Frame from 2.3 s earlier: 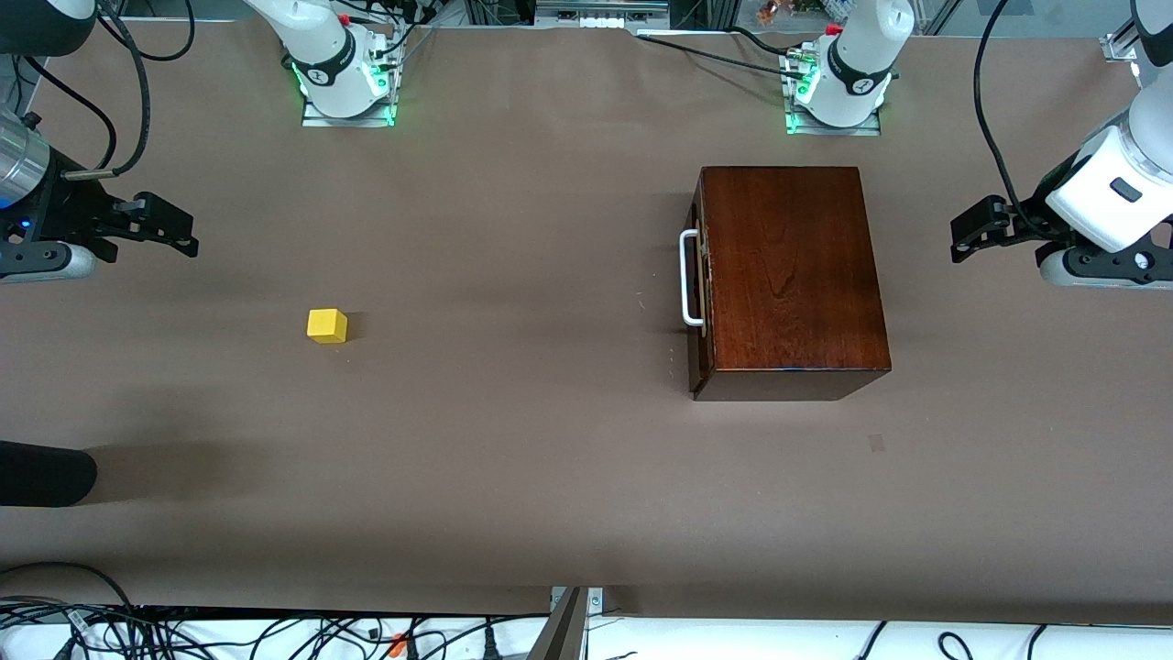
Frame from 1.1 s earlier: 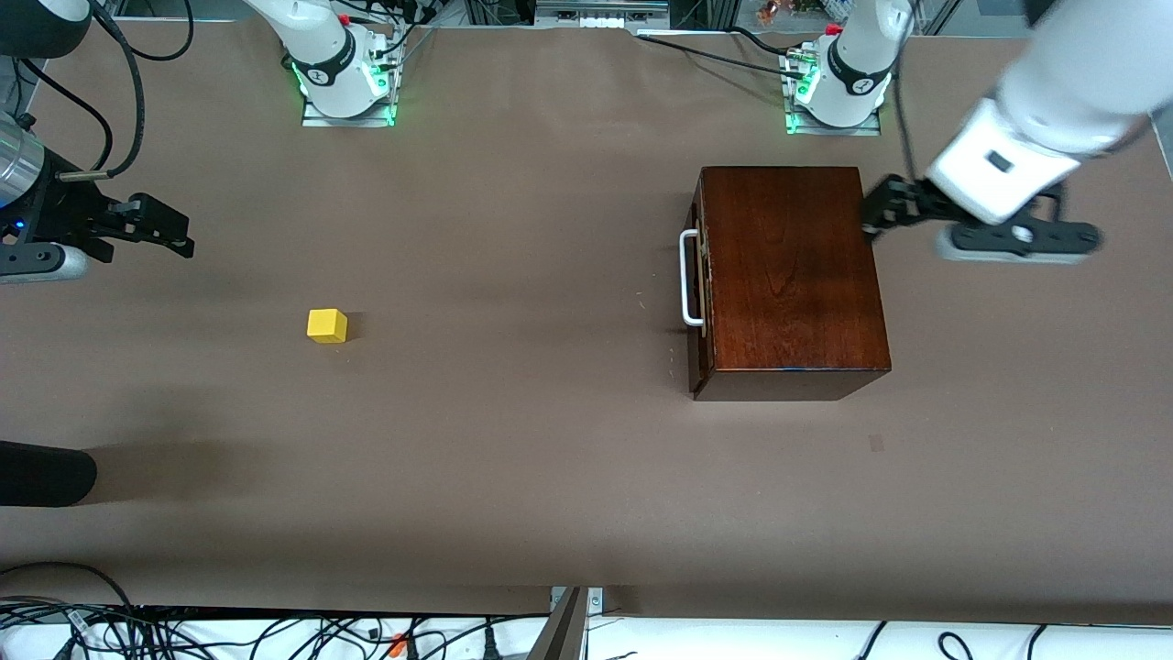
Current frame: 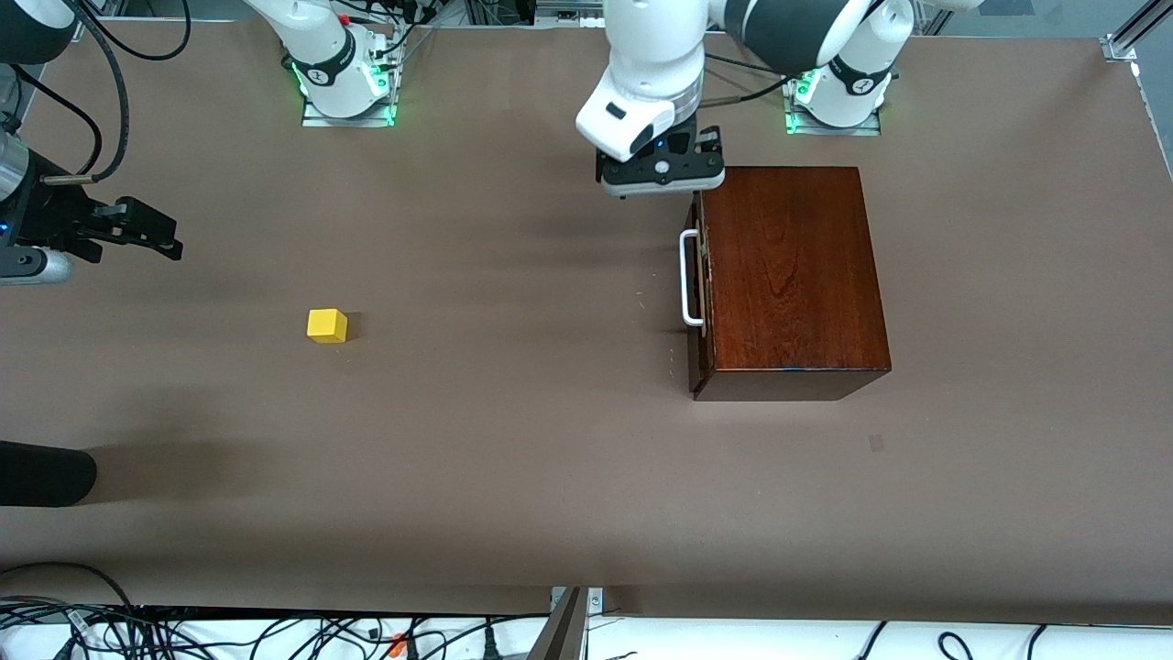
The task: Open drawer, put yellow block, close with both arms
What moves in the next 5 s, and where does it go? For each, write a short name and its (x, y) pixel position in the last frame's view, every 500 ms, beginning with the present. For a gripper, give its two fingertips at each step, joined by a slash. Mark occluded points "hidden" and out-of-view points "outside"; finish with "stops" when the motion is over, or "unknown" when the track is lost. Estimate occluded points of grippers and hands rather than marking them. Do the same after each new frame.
wooden drawer with white handle: (773, 279) (773, 279) (773, 279) (773, 279) (773, 279) (773, 279) (772, 279) (760, 279) (740, 279) (722, 279) (704, 279)
robot's left gripper: (625, 190)/(691, 185) (617, 229)/(676, 220) (626, 263)/(679, 256) (633, 277)/(683, 273) (642, 280)/(692, 276) (642, 283)/(691, 279) (639, 286)/(688, 281) (629, 287)/(677, 280) (604, 287)/(652, 278) (589, 286)/(637, 276) (567, 285)/(615, 276)
robot's right gripper: (102, 255)/(176, 253) (103, 256)/(176, 253) (103, 256)/(176, 253) (108, 256)/(181, 253) (108, 256)/(182, 253) (108, 257)/(181, 253) (105, 259)/(179, 256) (111, 281)/(183, 278) (125, 288)/(195, 282) (135, 296)/(205, 285) (186, 301)/(248, 293)

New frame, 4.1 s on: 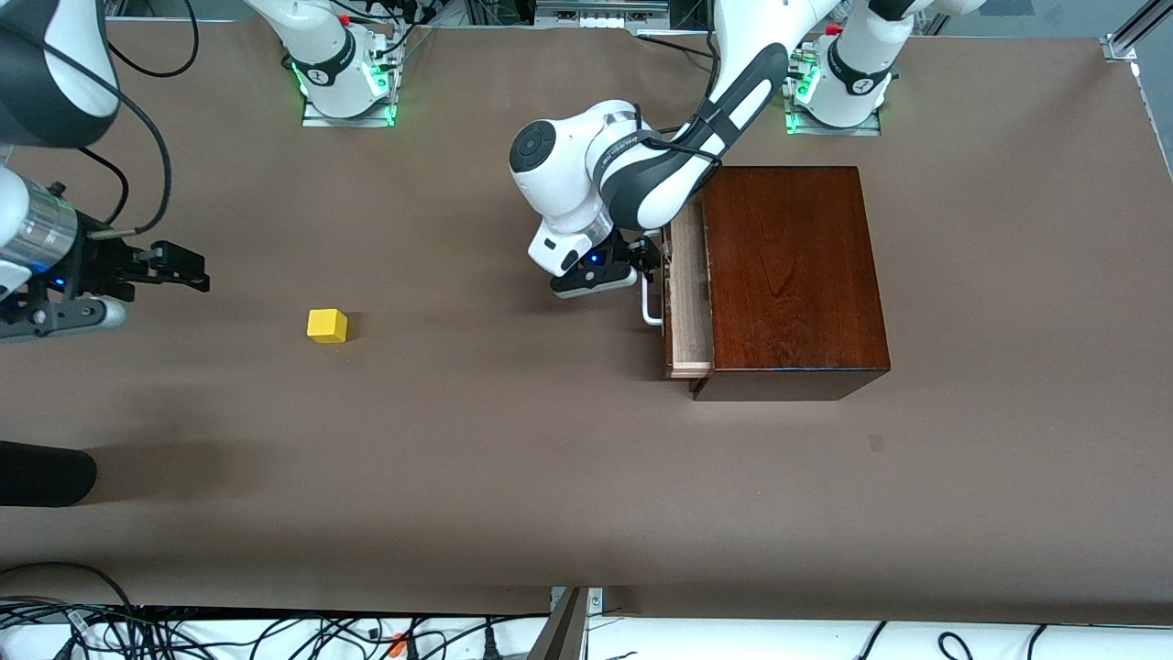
yellow block: (326, 326) (326, 326) (326, 326) (326, 326) (326, 326) (326, 326) (328, 327) (330, 329) (365, 312) (481, 261) (574, 233)
wooden drawer with white handle: (735, 279) (717, 279) (699, 279) (689, 279) stops
robot's left gripper: (600, 286)/(648, 277) (583, 286)/(631, 276) (562, 285)/(610, 276) (551, 284)/(600, 276) (540, 262)/(595, 253) (654, 267)/(722, 255) (785, 284)/(855, 276) (884, 277)/(956, 276) (948, 240)/(1023, 244) stops
robot's right gripper: (135, 293)/(203, 285) (146, 296)/(213, 284) (200, 300)/(260, 293) (251, 305)/(303, 299) (276, 317)/(325, 311) (292, 326)/(339, 321) (303, 329)/(337, 325) (305, 334)/(332, 330) (349, 312)/(378, 301) (456, 250)/(484, 226) (575, 231)/(594, 204)

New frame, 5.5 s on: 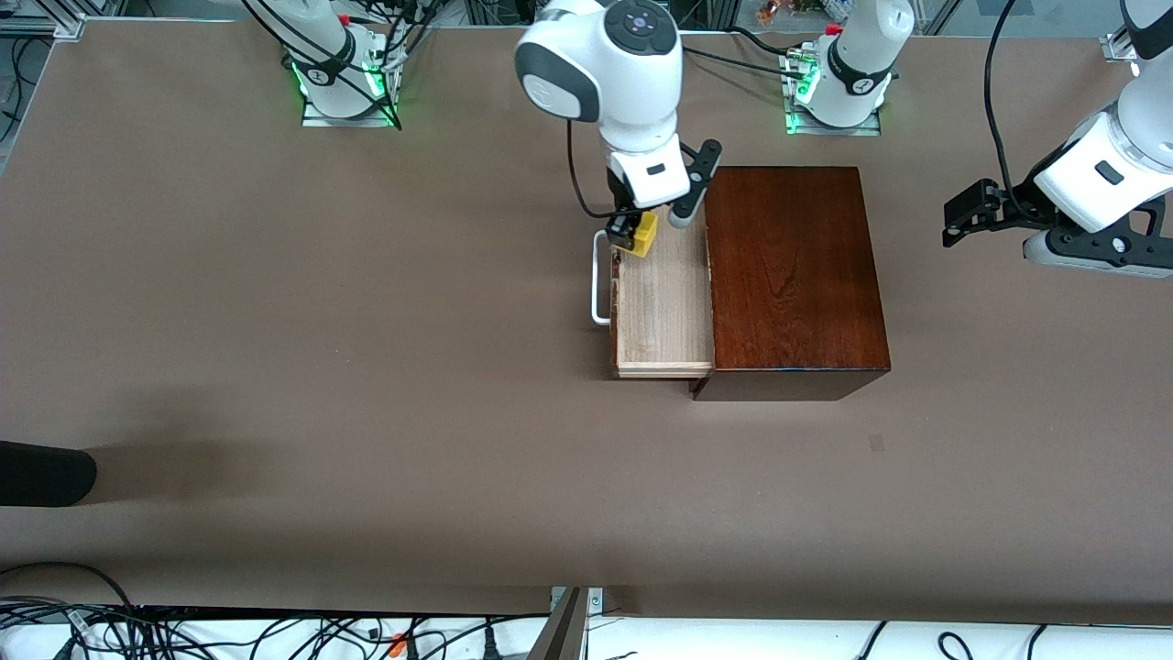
yellow block: (638, 233) (642, 244) (647, 256) (650, 266) (645, 269) stops
robot's left gripper: (947, 239)/(1022, 249) (950, 235)/(1025, 244) (954, 235)/(1029, 244) (957, 235)/(1032, 244) (959, 235)/(1034, 244) (959, 235)/(1035, 243) (962, 232)/(1039, 240) (962, 231)/(1039, 239) (964, 230)/(1041, 238) (863, 215)/(936, 237) (711, 188)/(769, 227)
robot's right gripper: (628, 246)/(641, 220) (637, 257)/(647, 231) (646, 281)/(652, 254) (648, 279)/(652, 254) (643, 283)/(647, 257) (642, 283)/(646, 258) (635, 289)/(638, 261) (631, 281)/(640, 234) (561, 274)/(594, 224) (322, 286)/(388, 239) (157, 217)/(237, 188)

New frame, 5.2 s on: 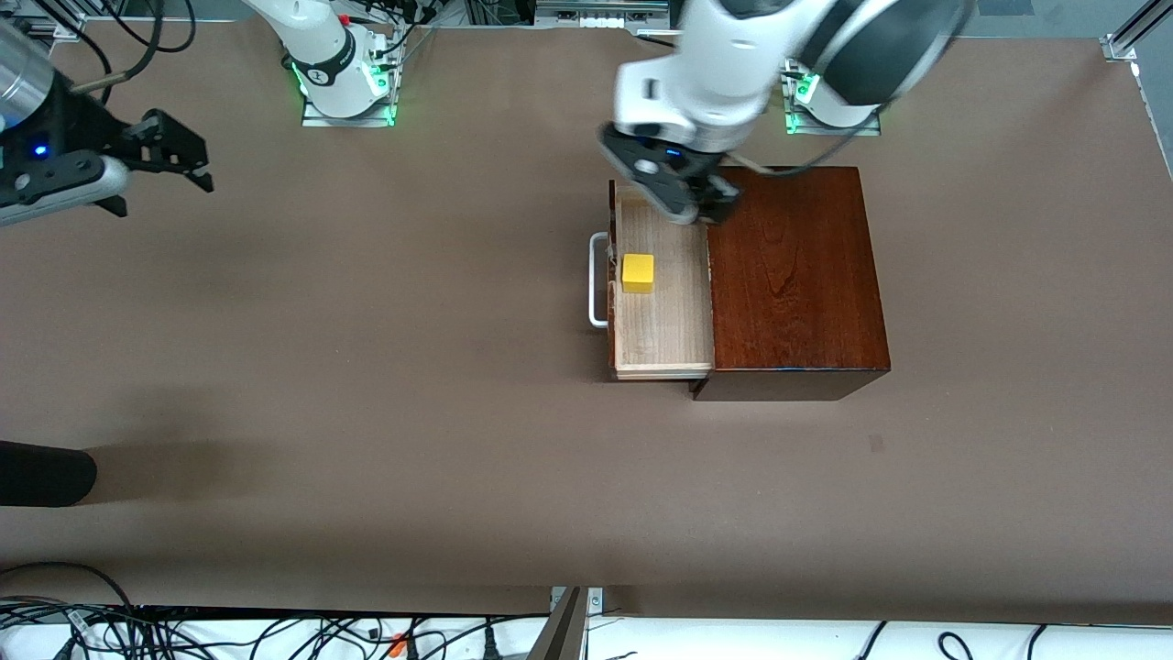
wooden drawer with white handle: (682, 279) (682, 279) (682, 279) (682, 279) (682, 279) (703, 279) (731, 279) (762, 279) (772, 279) stops
robot's left gripper: (649, 170)/(695, 217) (582, 168)/(596, 224) (579, 215)/(577, 266) (595, 244)/(591, 292) (604, 253)/(601, 301) (616, 254)/(616, 303) (643, 259)/(646, 309) (671, 259)/(678, 310) (694, 258)/(703, 310) (653, 247)/(669, 297) (640, 239)/(677, 285)
robot's right gripper: (127, 209)/(206, 187) (125, 232)/(199, 216) (97, 232)/(174, 219) (73, 229)/(147, 219) (84, 230)/(158, 218) (102, 226)/(175, 217) (98, 226)/(173, 218) (99, 226)/(173, 217) (116, 226)/(191, 215) stops

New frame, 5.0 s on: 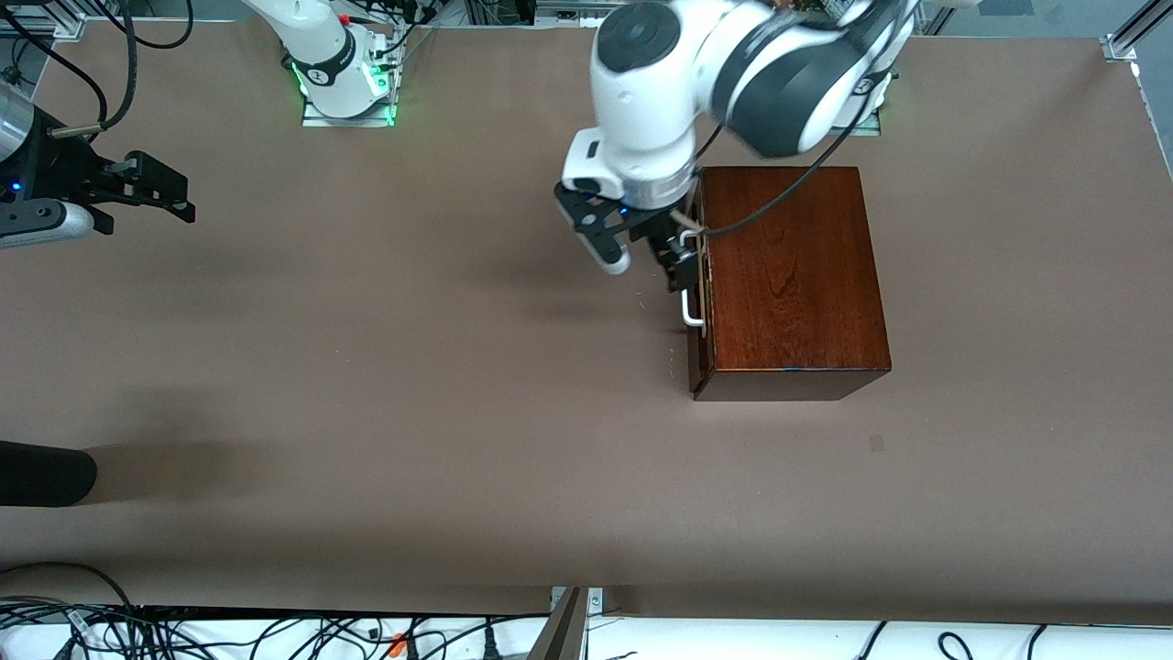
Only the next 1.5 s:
robot's left gripper: (639, 240)/(675, 286) (741, 235)/(805, 273) (855, 229)/(934, 255) (918, 244)/(996, 259)

